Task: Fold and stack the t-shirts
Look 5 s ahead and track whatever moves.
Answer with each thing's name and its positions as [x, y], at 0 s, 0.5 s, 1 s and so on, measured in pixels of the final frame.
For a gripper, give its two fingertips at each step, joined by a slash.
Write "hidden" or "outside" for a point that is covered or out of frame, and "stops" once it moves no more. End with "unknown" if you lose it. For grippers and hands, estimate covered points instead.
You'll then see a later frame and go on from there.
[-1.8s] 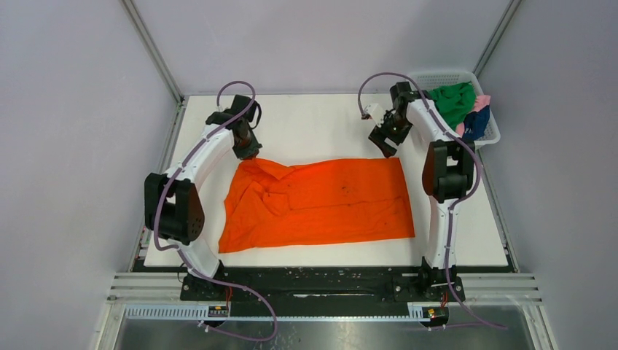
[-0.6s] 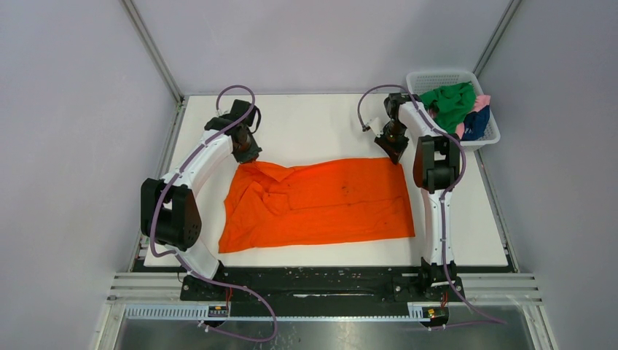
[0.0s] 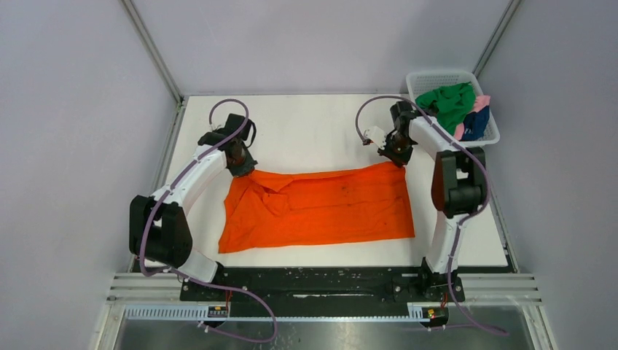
orange t-shirt: [318, 207] [320, 211] [320, 214] [318, 216] [318, 215] [318, 212] [322, 190] [328, 183] stops
robot's left gripper: [248, 173]/[249, 172] [244, 196]/[245, 195] [244, 216]/[245, 215] [236, 242]/[255, 228] [242, 222]/[266, 207] [253, 205]/[273, 186] [282, 141]/[295, 122] [332, 120]/[340, 101] [318, 123]/[338, 110] [284, 231]/[305, 226] [297, 252]/[307, 250]
robot's right gripper: [398, 165]/[398, 165] [393, 160]/[393, 160] [398, 160]/[398, 160] [405, 192]/[417, 168] [408, 170]/[436, 156] [363, 187]/[388, 188] [344, 202]/[367, 206] [328, 233]/[350, 229] [350, 229]/[372, 230] [359, 247]/[374, 250] [358, 250]/[365, 252]

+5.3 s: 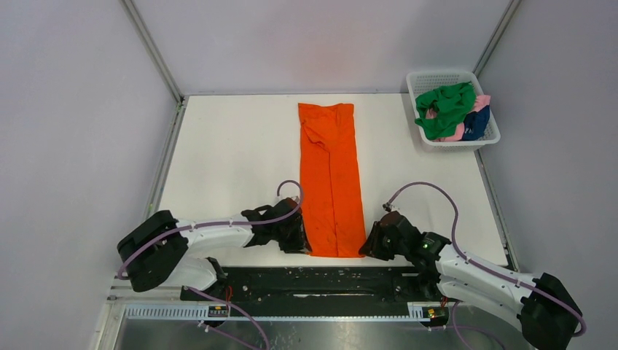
orange t-shirt: [330, 181] [330, 186] [330, 178] [329, 165] [327, 160] [327, 157] [327, 157] [327, 157] [327, 157] [328, 159] [328, 164]
robot's left gripper: [306, 251]/[311, 250] [306, 260]/[306, 259] [315, 234]/[316, 234] [306, 193]/[307, 193] [301, 172]/[302, 172] [302, 165]/[305, 164] [287, 167]/[309, 158] [286, 204]/[305, 196] [297, 198]/[304, 196] [299, 200]/[304, 197] [300, 205]/[301, 205]
robot's right gripper: [360, 252]/[364, 253] [361, 261]/[362, 262] [358, 242]/[359, 242] [356, 197]/[357, 198] [351, 171]/[352, 171] [352, 166]/[352, 166] [347, 157]/[368, 167] [352, 192]/[373, 201] [348, 195]/[359, 201] [347, 198]/[356, 202] [352, 206]/[352, 206]

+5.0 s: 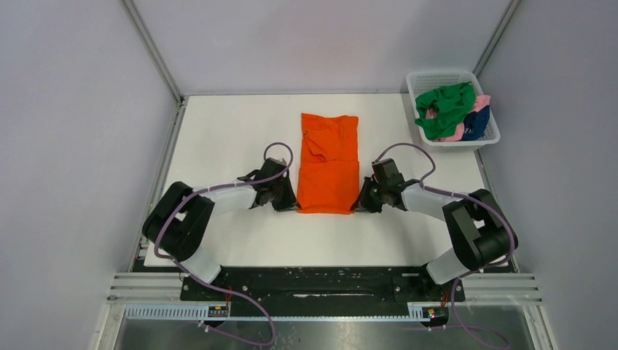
orange t-shirt: [328, 164] [322, 205] [322, 215] [322, 206] [323, 201] [325, 195] [326, 190] [326, 191] [326, 192] [323, 192] [318, 188]
robot's left gripper: [299, 208]/[300, 208] [288, 237]/[289, 237] [285, 228]/[286, 228] [286, 194]/[286, 193] [295, 173]/[295, 173] [300, 162]/[301, 162] [287, 160]/[309, 151] [302, 156]/[317, 153] [312, 162]/[312, 161] [304, 160]/[305, 160] [294, 158]/[295, 158]
robot's right gripper: [352, 209]/[352, 209] [350, 251]/[350, 251] [346, 248]/[346, 248] [350, 218]/[350, 218] [356, 197]/[356, 197] [356, 181]/[356, 182] [362, 163]/[377, 178] [357, 174]/[376, 182] [357, 171]/[361, 173] [351, 167]/[352, 167] [347, 163]/[347, 163]

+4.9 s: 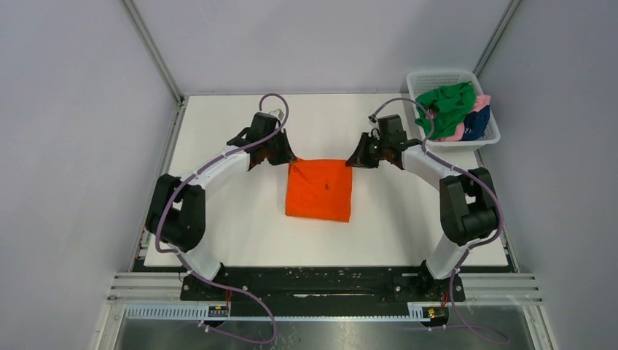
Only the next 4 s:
orange t-shirt: [319, 189] [316, 179] [316, 179] [316, 179] [285, 158] [243, 133] [212, 125] stops
robot's left gripper: [294, 159]/[295, 159] [282, 158]/[293, 154] [273, 163]/[295, 155] [291, 172]/[292, 172] [261, 149]/[262, 149] [215, 121]/[216, 121] [185, 108]/[192, 109] [191, 106]/[216, 105] [215, 180]/[242, 170]
robot's right gripper: [347, 164]/[347, 164] [336, 153]/[350, 158] [348, 149]/[369, 154] [363, 167]/[386, 173] [394, 170]/[420, 178] [407, 170]/[434, 180] [408, 173]/[435, 183] [400, 171]/[428, 179] [391, 183]/[418, 191]

